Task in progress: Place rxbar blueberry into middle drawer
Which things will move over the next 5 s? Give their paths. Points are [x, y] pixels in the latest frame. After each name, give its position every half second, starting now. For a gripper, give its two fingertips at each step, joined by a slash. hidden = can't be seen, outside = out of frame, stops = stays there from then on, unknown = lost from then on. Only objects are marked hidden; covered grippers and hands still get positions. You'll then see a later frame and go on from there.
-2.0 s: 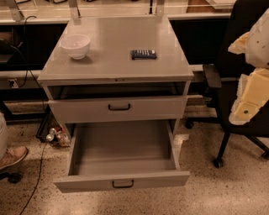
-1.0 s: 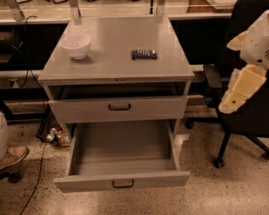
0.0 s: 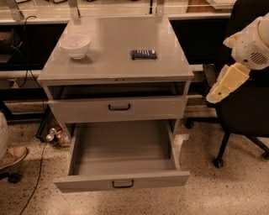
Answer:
robot gripper with yellow fingers: [211, 100]/[225, 42] [194, 86]/[210, 36] [178, 72]/[194, 30] [164, 62]/[181, 27] [152, 58]/[173, 30] [143, 58]/[163, 32] [134, 59]/[155, 34] [132, 60]/[152, 37] [131, 62]/[150, 41] [135, 60]/[140, 51] [144, 54]/[142, 50]

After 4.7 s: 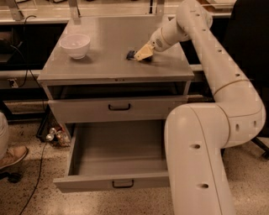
dark blue RXBAR snack bar: [139, 56] [148, 49] [158, 49] [164, 59] [162, 71] [160, 82] [156, 105] [153, 123] [150, 128] [147, 134] [141, 146]
robot gripper with yellow fingers: [137, 58]/[135, 55] [147, 51]/[145, 47] [156, 50]/[154, 46] [162, 60]/[160, 55] [160, 72]/[158, 68] [157, 84]/[156, 79] [153, 106]/[153, 100] [150, 124]/[151, 117] [148, 129]/[149, 122] [145, 135]/[147, 128] [138, 147]/[142, 140]

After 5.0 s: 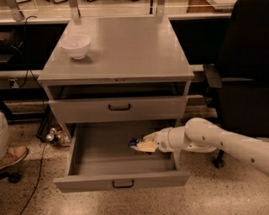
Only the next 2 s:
dark blue RXBAR snack bar: [141, 146] [138, 147] [135, 147] [136, 154] [137, 160]
robot gripper with yellow fingers: [138, 147]/[142, 140] [135, 148]/[139, 141] [132, 148]/[136, 142] [132, 151]/[143, 140] [132, 154]/[149, 138]

